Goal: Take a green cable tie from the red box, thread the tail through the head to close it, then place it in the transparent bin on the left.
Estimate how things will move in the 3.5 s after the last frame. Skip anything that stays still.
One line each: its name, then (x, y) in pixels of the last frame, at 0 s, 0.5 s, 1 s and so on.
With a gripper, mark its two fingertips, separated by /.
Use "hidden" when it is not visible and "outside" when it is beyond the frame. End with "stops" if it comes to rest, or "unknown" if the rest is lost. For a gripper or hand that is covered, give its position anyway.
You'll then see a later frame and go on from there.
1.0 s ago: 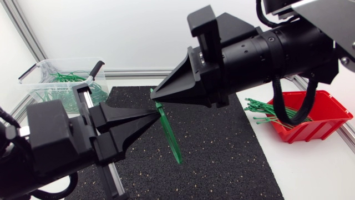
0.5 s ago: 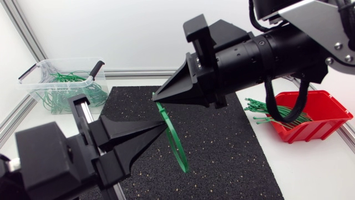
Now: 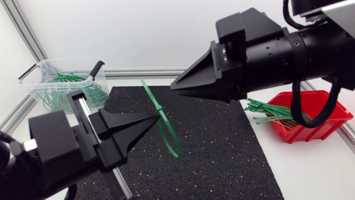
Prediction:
green cable tie: (165, 125) (128, 109) (91, 93) (69, 84) stops
robot's left gripper: (159, 116)/(159, 116) (82, 48)/(82, 48) (57, 39)/(57, 39) (54, 66)/(75, 67) (32, 64)/(63, 64) (27, 92)/(61, 93) (28, 109)/(63, 110) (36, 122)/(69, 123)
robot's right gripper: (168, 87)/(175, 93) (181, 111)/(203, 108) (193, 112)/(215, 108) (208, 109)/(230, 104) (243, 108)/(267, 104) (263, 116)/(292, 111) (272, 119)/(303, 117) (277, 121)/(308, 120)

